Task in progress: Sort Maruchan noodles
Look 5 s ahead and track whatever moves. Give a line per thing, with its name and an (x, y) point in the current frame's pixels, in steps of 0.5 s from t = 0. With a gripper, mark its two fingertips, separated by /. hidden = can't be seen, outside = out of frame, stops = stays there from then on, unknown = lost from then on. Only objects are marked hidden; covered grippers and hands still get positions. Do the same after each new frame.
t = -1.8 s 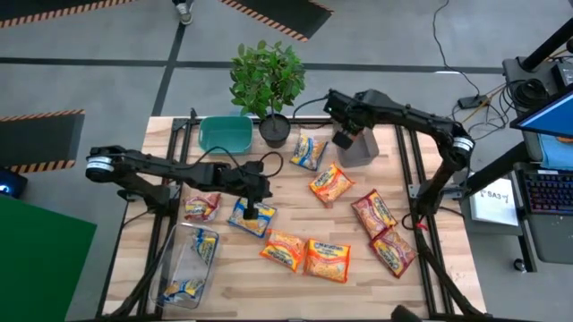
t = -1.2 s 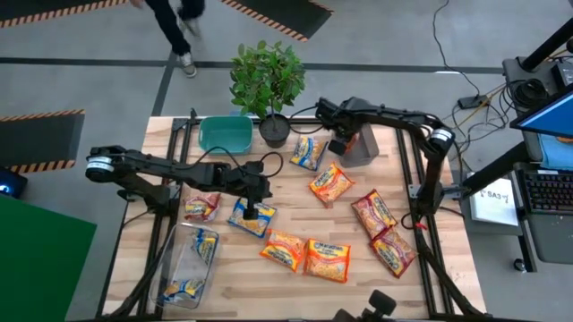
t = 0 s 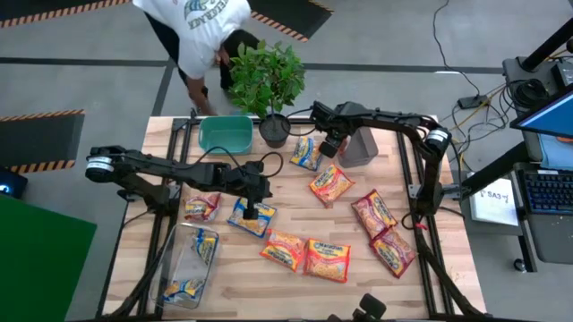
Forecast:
orange noodle packet: (331, 184) (331, 184) (331, 184) (331, 184) (331, 184) (331, 184) (331, 184) (331, 184) (331, 184) (323, 189) (318, 193)
robot's left gripper: (272, 196)/(272, 196) (272, 196)/(272, 196) (272, 196)/(272, 196) (272, 196)/(272, 196) (272, 196)/(272, 196) (271, 196)/(271, 196) (276, 194)/(276, 194) (290, 195)/(290, 195) (297, 198)/(297, 198) (302, 199)/(302, 199) (303, 203)/(303, 203)
robot's right gripper: (335, 139)/(337, 134) (335, 138)/(338, 134) (335, 138)/(336, 136) (327, 137)/(335, 128) (313, 136)/(321, 126) (316, 163)/(322, 152) (330, 185)/(338, 176) (341, 189)/(348, 181) (341, 184)/(344, 180) (334, 191)/(334, 191) (324, 197)/(324, 196)

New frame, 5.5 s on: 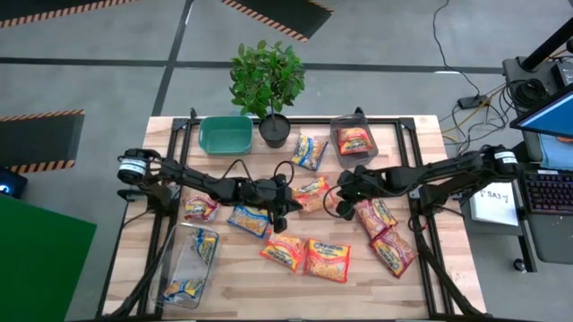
orange noodle packet: (313, 195) (312, 195) (312, 195) (311, 195) (309, 196) (308, 197) (307, 197) (305, 198) (333, 158) (355, 131) (353, 132)
robot's left gripper: (302, 208)/(302, 208) (304, 214)/(304, 214) (301, 214)/(301, 214) (299, 212)/(299, 212) (299, 212)/(299, 213) (299, 212)/(299, 213) (300, 212)/(300, 212) (295, 212)/(295, 212) (292, 201)/(292, 201) stops
robot's right gripper: (337, 195)/(337, 195) (338, 195)/(338, 195) (334, 192)/(340, 187) (326, 193)/(336, 186) (311, 200)/(318, 194) (304, 203)/(308, 196) (304, 202)/(305, 199) (308, 197)/(308, 196) (328, 161)/(328, 160) (354, 129)/(354, 128) (349, 132)/(350, 131)

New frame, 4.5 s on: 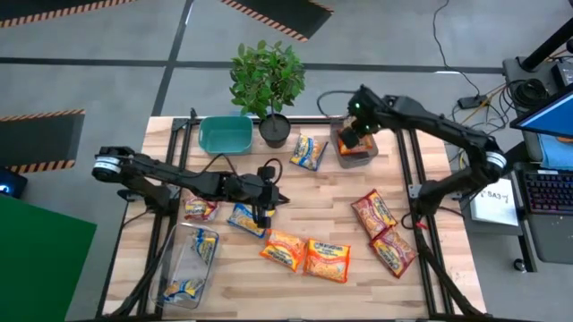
dark red noodle packet: (374, 214) (374, 214) (374, 214) (374, 214) (374, 214) (374, 214) (374, 214) (374, 214) (374, 214) (353, 211) (336, 209)
robot's right gripper: (354, 129)/(354, 128) (349, 132)/(350, 131) (351, 130)/(355, 128) (357, 118)/(363, 115) (353, 129)/(353, 129) (340, 138)/(340, 138) (339, 134)/(339, 134) (344, 131)/(345, 131) (355, 189)/(355, 189) (360, 204)/(360, 204) (332, 199)/(332, 199)

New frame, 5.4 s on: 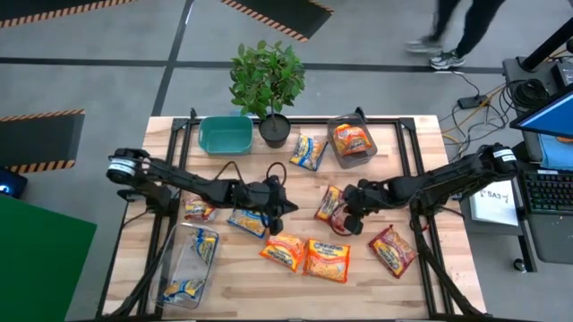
dark red noodle packet: (335, 207) (336, 205) (335, 204) (335, 204) (334, 203) (329, 201) (327, 198) (326, 197) (325, 196) (320, 191) (319, 197)
robot's left gripper: (298, 207)/(298, 208) (313, 215)/(313, 215) (322, 206)/(323, 217) (321, 204)/(322, 216) (323, 210)/(324, 210) (321, 198)/(321, 198) (319, 192)/(319, 192) (319, 193)/(319, 193) (319, 193)/(319, 193) (315, 198)/(315, 199) (310, 201)/(312, 213)
robot's right gripper: (343, 211)/(343, 210) (346, 204)/(346, 204) (346, 204)/(346, 204) (344, 204)/(345, 204) (344, 203)/(344, 203) (346, 191)/(346, 191) (349, 190)/(349, 190) (338, 202)/(340, 195) (326, 205)/(332, 190) (327, 198)/(327, 198) (336, 197)/(336, 197)

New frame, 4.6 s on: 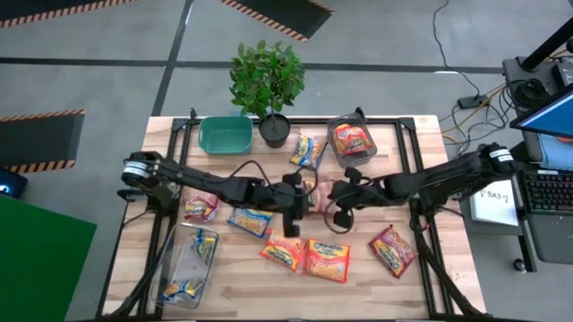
robot's left gripper: (315, 207)/(315, 210) (307, 199)/(310, 210) (308, 201)/(310, 204) (305, 201)/(306, 203) (306, 201)/(306, 203) (305, 202)/(306, 204) (305, 195)/(306, 198) (313, 197)/(314, 206) (303, 186)/(308, 202) (305, 189)/(310, 203) (317, 195)/(320, 208)
robot's right gripper: (328, 197)/(328, 197) (338, 199)/(338, 199) (335, 198)/(340, 193) (323, 196)/(332, 190) (312, 196)/(317, 191) (312, 195)/(313, 194) (321, 186)/(321, 185) (325, 198)/(325, 197) stops

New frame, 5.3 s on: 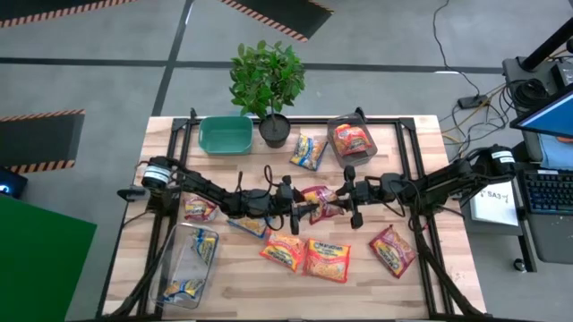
dark red noodle packet: (322, 203) (318, 201) (282, 178) (246, 154) (210, 131) (212, 135) (212, 138) (210, 137) (210, 137) (209, 135) (209, 131)
potted green plant: (268, 92) (268, 92) (268, 92) (268, 92) (268, 92) (268, 92) (268, 92) (268, 92) (269, 92) (265, 101) (253, 114)
robot's left gripper: (317, 199)/(319, 205) (314, 202)/(314, 203) (257, 167)/(257, 168) (215, 138)/(215, 138) (205, 125)/(206, 125) (213, 126)/(213, 126) (212, 130)/(214, 131) (203, 123)/(205, 125) (211, 127)/(214, 129) (245, 161)/(247, 164) (246, 184)/(247, 186)
robot's right gripper: (324, 200)/(324, 197) (325, 199)/(325, 189) (324, 187)/(326, 175) (324, 185)/(327, 173) (325, 186)/(327, 174) (325, 186)/(327, 174) (325, 186)/(327, 174) (325, 187)/(327, 174) (326, 187)/(328, 175) stops

